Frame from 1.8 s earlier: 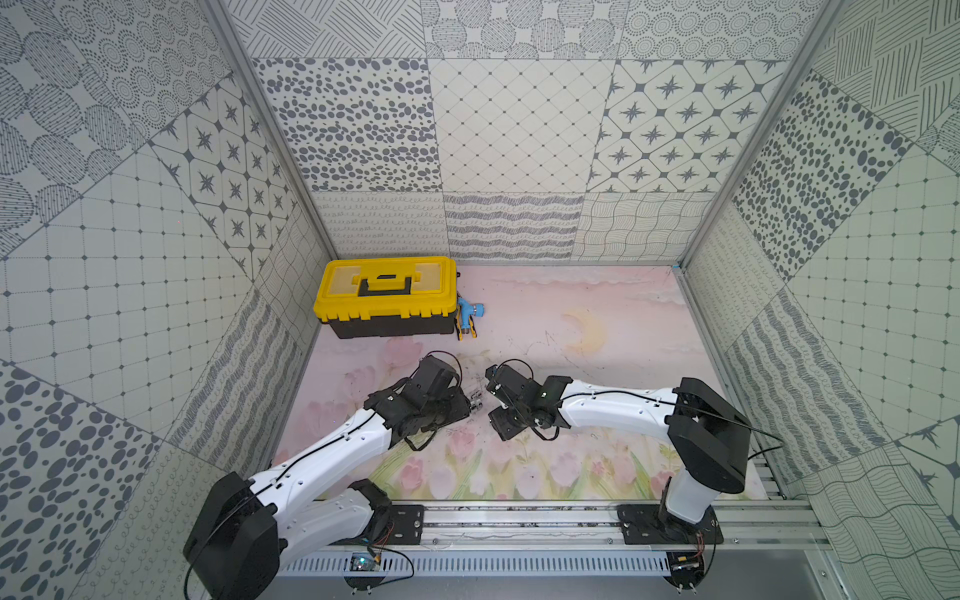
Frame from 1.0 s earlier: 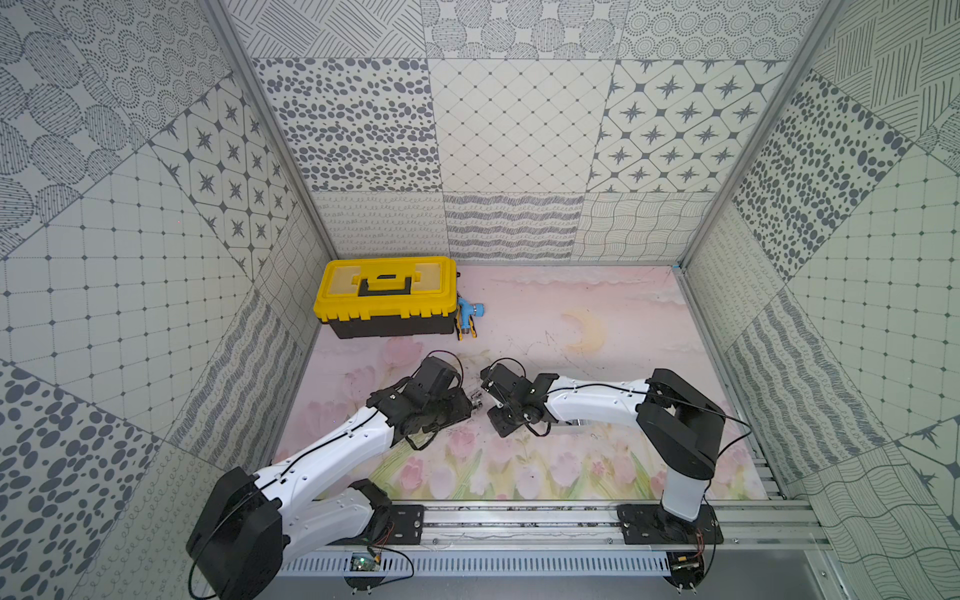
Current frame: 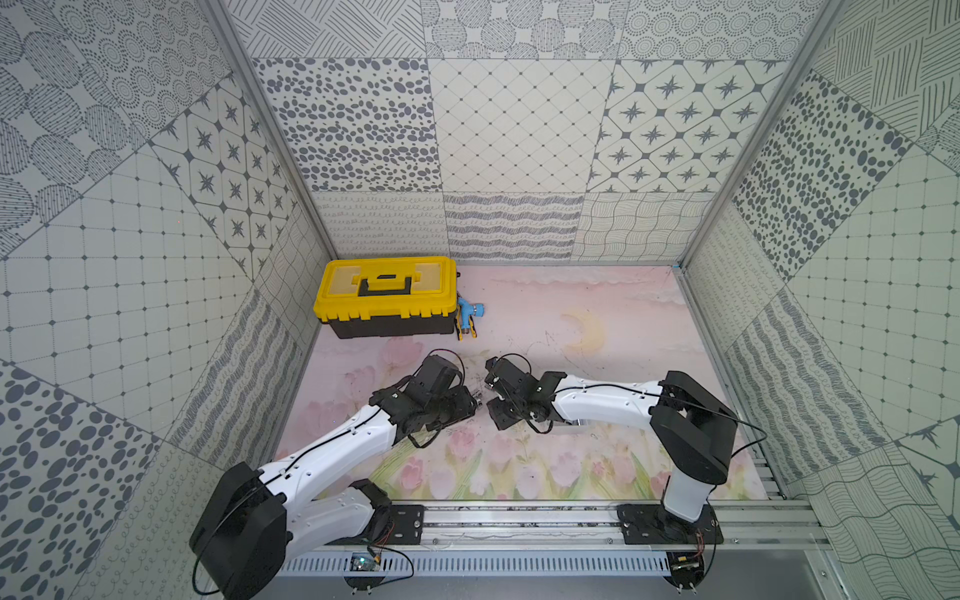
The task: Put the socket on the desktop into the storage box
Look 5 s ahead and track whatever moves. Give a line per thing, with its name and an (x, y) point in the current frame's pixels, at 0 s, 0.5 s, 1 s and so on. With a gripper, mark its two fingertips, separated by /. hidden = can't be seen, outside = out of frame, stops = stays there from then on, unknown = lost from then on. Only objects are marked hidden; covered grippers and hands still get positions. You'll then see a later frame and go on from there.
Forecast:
left gripper: (475, 409)/(473, 402) (475, 409)/(473, 402) (475, 409)/(473, 402) (475, 409)/(473, 402) (479, 407)/(476, 400) (485, 402)/(482, 395) stops
right gripper: (494, 412)/(489, 403) (486, 408)/(484, 399) (487, 406)/(486, 399) (487, 406)/(486, 400) (495, 405)/(493, 399) (546, 395)/(544, 389) (564, 398)/(563, 392) (564, 399)/(562, 393) (558, 397)/(556, 390) stops

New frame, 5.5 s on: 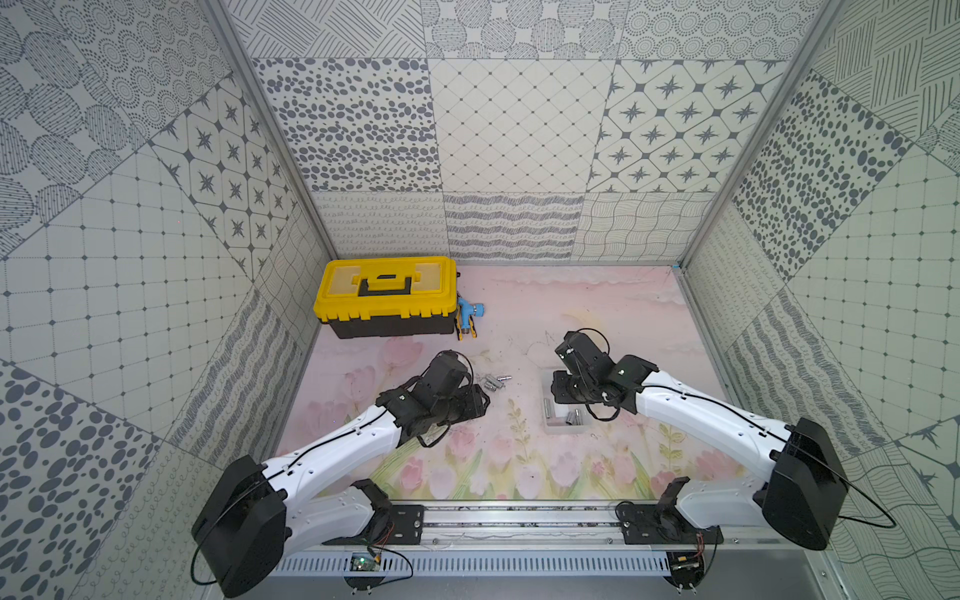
left gripper: (489, 403)/(486, 396) (489, 397)/(486, 390) (485, 394)/(481, 387) (475, 399)/(472, 391) stops
right gripper: (557, 396)/(554, 387) (551, 394)/(549, 384) (538, 384)/(537, 374) (526, 371)/(524, 361) (521, 367)/(520, 358) (521, 368)/(519, 359) (516, 373)/(512, 364) (498, 378)/(492, 369) (500, 377)/(494, 369) (501, 376)/(495, 369) (504, 371)/(501, 365)

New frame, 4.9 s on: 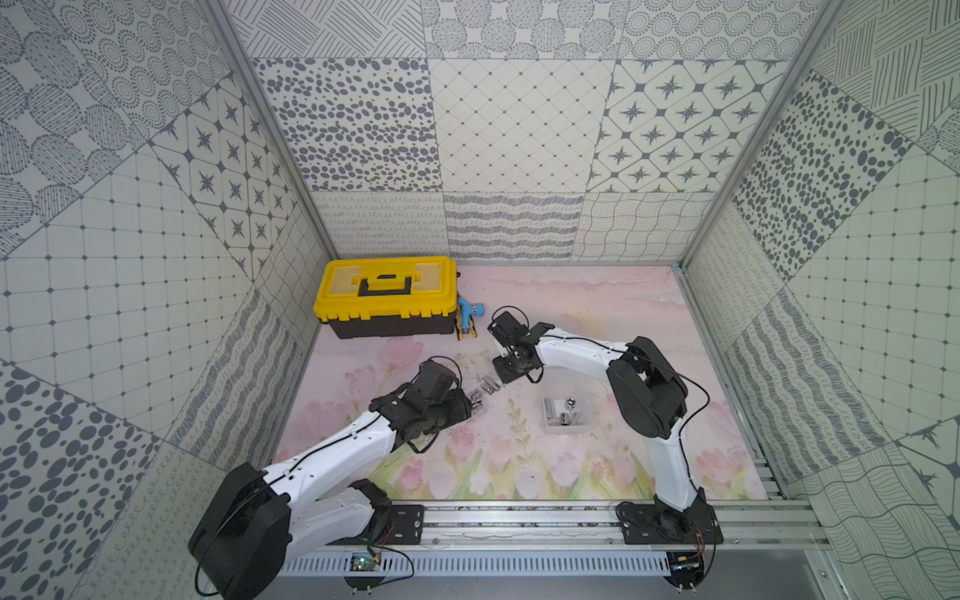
left gripper: (471, 406)/(468, 399) (478, 393)/(477, 388) (493, 388)/(492, 384) (508, 383)/(507, 380) (513, 384)/(512, 381) (518, 382)/(518, 378) (522, 379)/(522, 374) (518, 376)/(518, 371) (509, 379)/(508, 374) (500, 385)/(498, 378) (485, 390)/(482, 382)
right gripper: (501, 371)/(498, 364) (516, 375)/(513, 369) (513, 386)/(512, 381) (510, 397)/(510, 392) (510, 397)/(510, 393) (512, 396)/(512, 393) (519, 395)/(519, 392) (545, 400)/(544, 393) stops

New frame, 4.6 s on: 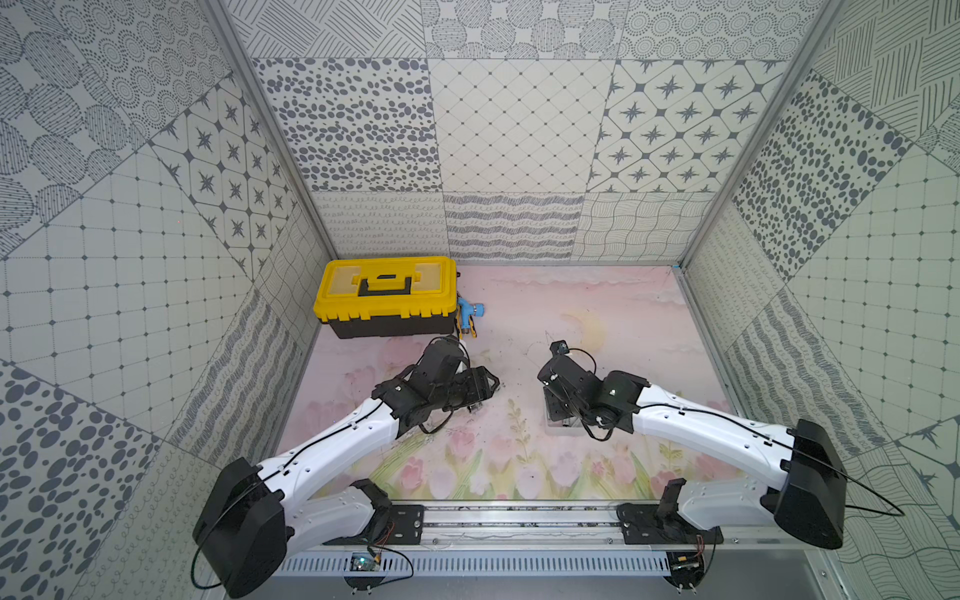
left gripper: (498, 385)/(497, 378) (482, 391)/(478, 382) (475, 402)/(473, 393) (468, 406)/(465, 397) (463, 408)/(460, 399) (461, 409)/(458, 400) (459, 409)/(456, 400) (459, 409)/(456, 400) (460, 409)/(457, 400) (468, 406)/(465, 397) (489, 394)/(487, 387)
right gripper: (549, 400)/(546, 391) (549, 400)/(547, 391) (531, 403)/(528, 396) (497, 396)/(495, 386) (474, 403)/(470, 393) (471, 403)/(467, 394) (468, 403)/(464, 394) (468, 403)/(463, 395) (469, 405)/(465, 397) (482, 409)/(480, 402) (532, 398)/(530, 392)

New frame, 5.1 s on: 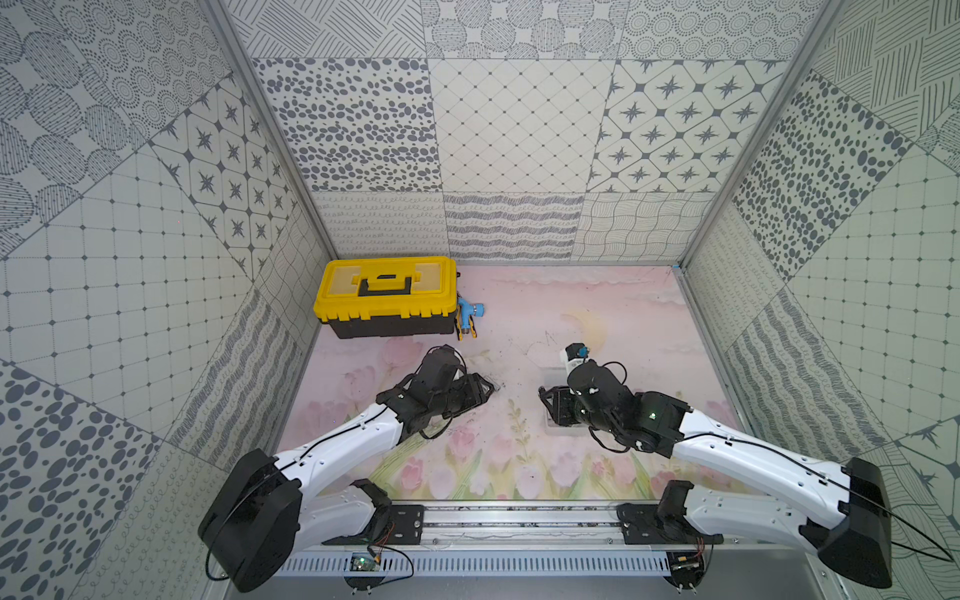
left gripper: (494, 391)/(492, 385) (526, 381)/(525, 376) (544, 386)/(544, 381) (534, 391)/(534, 386) (521, 391)/(520, 387) (510, 391)/(509, 385) (499, 396)/(497, 388) (501, 396)/(498, 388) (497, 397)/(494, 390) stops
right gripper: (542, 396)/(540, 390) (554, 399)/(555, 393) (559, 398)/(560, 392) (562, 395)/(563, 390) (564, 396)/(565, 390) (570, 397)/(571, 391) (569, 397)/(570, 390) (567, 394)/(569, 385) (568, 394)/(569, 385) (566, 394)/(566, 385) (554, 398)/(554, 389)

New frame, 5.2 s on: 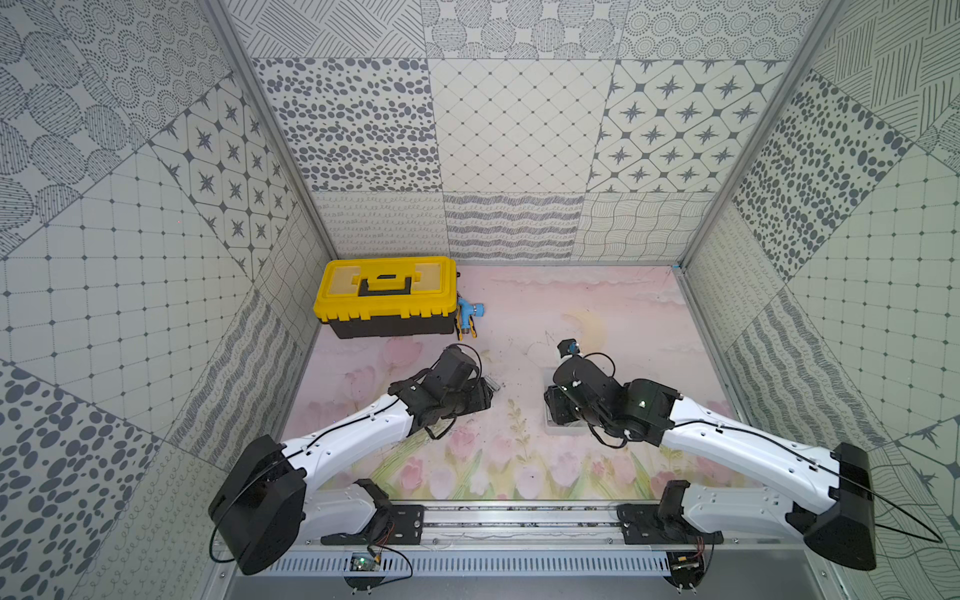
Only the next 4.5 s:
right gripper: (546, 400)/(546, 391) (538, 416)/(537, 407) (532, 426)/(530, 417) stops

